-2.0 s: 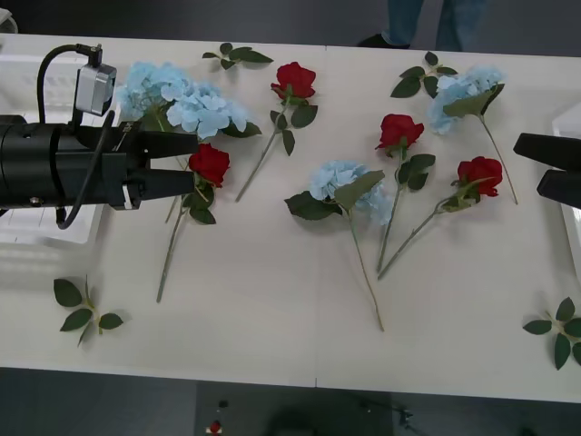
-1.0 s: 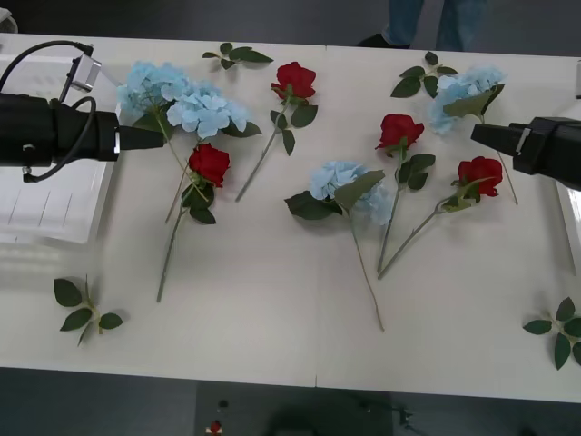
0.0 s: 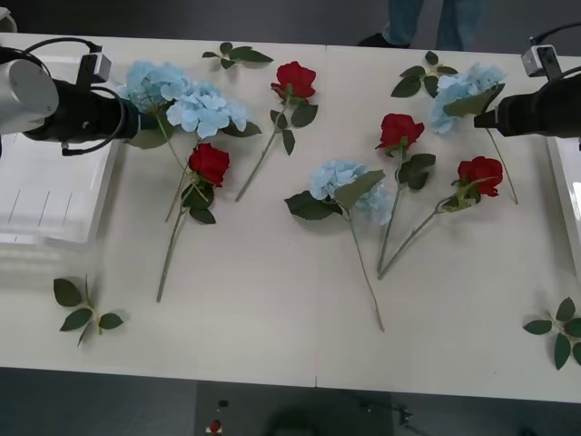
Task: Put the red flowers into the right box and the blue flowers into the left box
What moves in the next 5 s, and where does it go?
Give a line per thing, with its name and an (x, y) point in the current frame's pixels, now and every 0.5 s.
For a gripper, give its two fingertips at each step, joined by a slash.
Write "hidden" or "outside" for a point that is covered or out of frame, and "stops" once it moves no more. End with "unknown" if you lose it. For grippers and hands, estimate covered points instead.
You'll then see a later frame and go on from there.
blue hydrangea: (158, 112) (167, 106) (177, 100) (182, 80) (88, 33) (13, 54) (23, 134) (25, 150) stops
blue hydrangea: (206, 128) (210, 131) (215, 135) stops
blue hydrangea: (473, 111) (473, 112) (472, 113) (472, 114) (472, 112) (476, 96) (494, 46) (501, 33) (469, 52) (390, 63) (323, 71)
red rose: (456, 200) (457, 202) (459, 204) (460, 205) (460, 205) (454, 202) (428, 190) (423, 188) stops
robot's left gripper: (153, 123)/(113, 124) (184, 137)/(143, 138) (189, 147)/(168, 145) (174, 117)/(174, 117) (68, 53)/(67, 53) outside outside (116, 131)/(73, 114) (161, 152)/(136, 136) (160, 234)/(166, 203) (268, 240)/(272, 208)
robot's right gripper: (479, 121)/(520, 117) (459, 122)/(503, 115) (465, 127)/(512, 118) (471, 147)/(507, 140) (489, 144)/(489, 144) (476, 136)/(477, 136) (497, 79)/(497, 80) (500, 73)/(500, 73) (453, 125)/(453, 125) (379, 129)/(379, 129) (313, 136)/(313, 136)

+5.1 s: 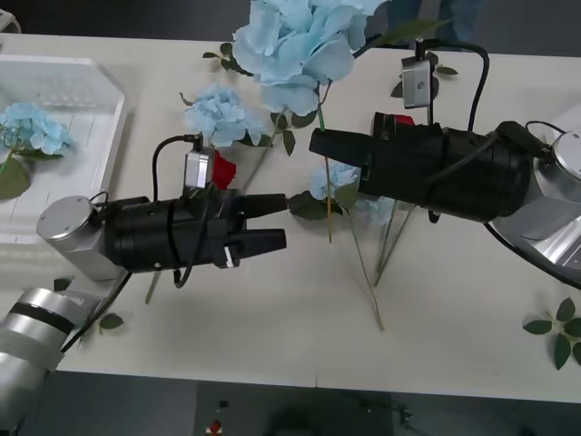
blue hydrangea: (310, 73) (304, 72) (304, 72) (300, 72) (259, 66) (137, 44) (32, 18) hidden hidden (7, 163) hidden
robot's left gripper: (283, 236)/(285, 203) (326, 232)/(321, 198) (344, 208)/(337, 190) (350, 194)/(350, 194) (329, 191)/(329, 191) (176, 155)/(176, 155) outside outside (21, 147)/outside (175, 160)/(146, 140) (198, 142)/(159, 124)
robot's right gripper: (310, 136)/(310, 136) (305, 133)/(305, 133) (305, 133)/(305, 133) (306, 130)/(306, 130) (299, 141)/(313, 120) (310, 118)/(329, 102) (396, 115)/(422, 102) (416, 141)/(442, 163) (420, 134)/(443, 167) (418, 165)/(445, 196) (421, 164)/(449, 194)

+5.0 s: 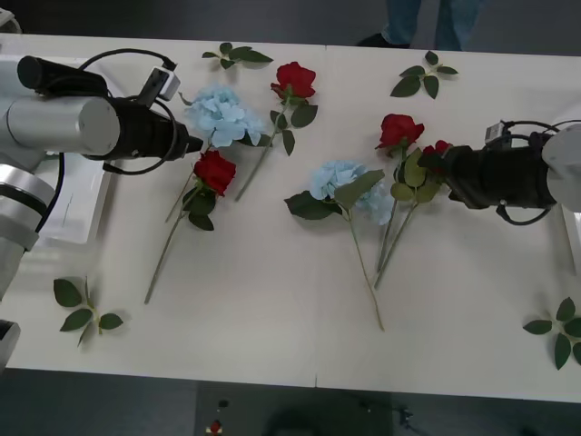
blue hydrangea: (216, 135) (216, 135) (216, 135) (216, 135) (217, 135) (211, 122) (195, 88) (174, 68) (129, 105) (85, 142) (49, 172)
red rose: (196, 203) (196, 203) (197, 205) (199, 215) (202, 227) (205, 224) (210, 215) (213, 208) (211, 207) stops
red rose: (424, 189) (424, 189) (424, 189) (424, 189) (423, 189) (429, 185) (446, 174) (459, 164) hidden hidden hidden
robot's left gripper: (198, 142)/(159, 124) (188, 133)/(146, 115) (206, 151)/(165, 134) (216, 167)/(177, 146) (218, 175)/(196, 163) (214, 174)/(211, 172) (228, 153)/(228, 153) (145, 115)/(145, 115) outside outside outside
robot's right gripper: (421, 164)/(449, 194) (413, 181)/(445, 203) (432, 175)/(468, 177) (423, 187)/(462, 194) (416, 178)/(454, 194) (425, 182)/(445, 188) (434, 185)/(435, 185) (480, 144)/(481, 144) outside outside outside

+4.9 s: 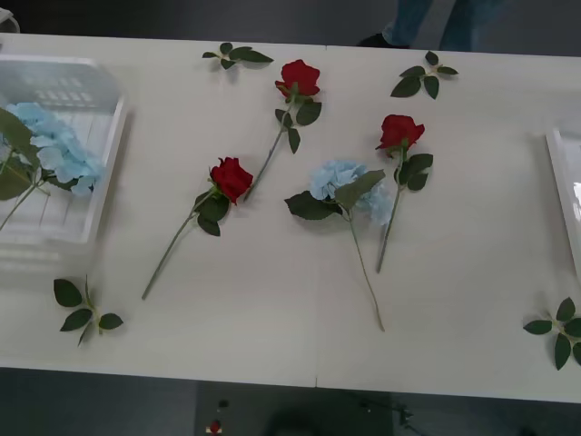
red rose: (207, 206) (207, 206) (207, 206) (207, 206) (206, 202) (200, 180) (195, 159) (190, 140) (189, 132) (194, 102) (238, 78)
red rose: (401, 170) (401, 170) (401, 170) (401, 170) (402, 169) (407, 166) (413, 162) (417, 159) hidden hidden hidden
robot's left gripper: outside (78, 164)/(42, 158) (187, 181)/(148, 160) (218, 198)/(184, 172) (208, 206)/(187, 188) (207, 212)/(202, 208) (204, 161)/(204, 161) (195, 147)/(195, 147) (210, 158)/(209, 158) (200, 102)/(200, 103) (239, 63)/(239, 63)
robot's right gripper: outside outside outside (475, 162)/(520, 166) (395, 162)/(439, 166) (374, 163)/(416, 173) (390, 168)/(404, 171) (436, 147)/(437, 148) outside outside outside

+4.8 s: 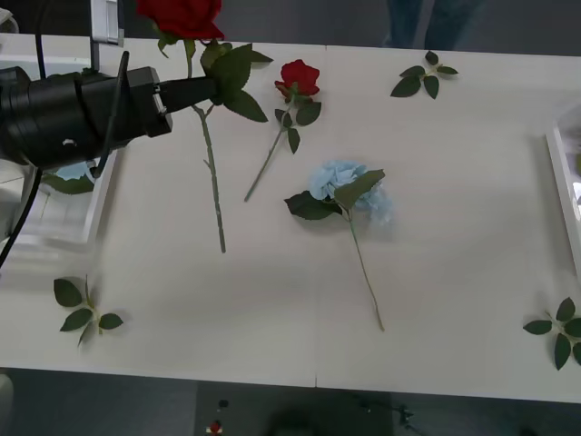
red rose: (203, 75) (290, 82) (329, 67) (346, 63) (375, 55) (393, 49) (385, 53) (372, 60) hidden hidden hidden
robot's left gripper: (214, 84)/(213, 84) (299, 82)/(299, 81) (336, 50)/(336, 49) (351, 48)/(351, 48) (389, 46)/(389, 46) (403, 31)/(403, 31) (403, 32)/(401, 32) (343, 82)/(326, 75) (223, 163)/(208, 149) (222, 115)/(201, 108) (273, 137)/(245, 129)
robot's right gripper: outside outside (505, 156)/(509, 128) (483, 161)/(470, 127) (458, 188)/(441, 146) (414, 198)/(404, 154) (403, 173)/(402, 169) (403, 167)/(403, 167) (492, 150)/(492, 150) outside outside

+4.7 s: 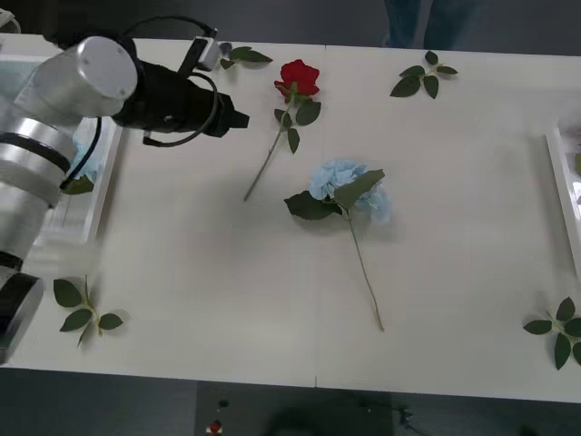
blue hydrangea: (346, 209) (346, 209) (346, 209) (346, 209) (346, 209) (346, 209) (346, 209) (346, 209) (353, 193) (363, 173) (372, 154)
red rose: (290, 113) (290, 113) (290, 113) (290, 113) (290, 113) (289, 113) (278, 123) (240, 169) (231, 181) (229, 184) (228, 187)
robot's left gripper: (246, 120)/(222, 113) (283, 140)/(254, 134) (289, 174)/(260, 164) (277, 182)/(238, 168) (275, 188)/(234, 174) (260, 186)/(248, 182) (243, 189)/(243, 189) (200, 245)/(199, 245) (189, 274)/(170, 265) (212, 211)/(170, 199) (245, 184)/(202, 175)
robot's right gripper: outside outside outside (531, 170)/(564, 172) (443, 190)/(486, 191) (362, 221)/(406, 203) (343, 230)/(389, 225) (334, 229)/(378, 226) (350, 228)/(370, 226) (360, 229)/(360, 229) (370, 177)/(370, 177)

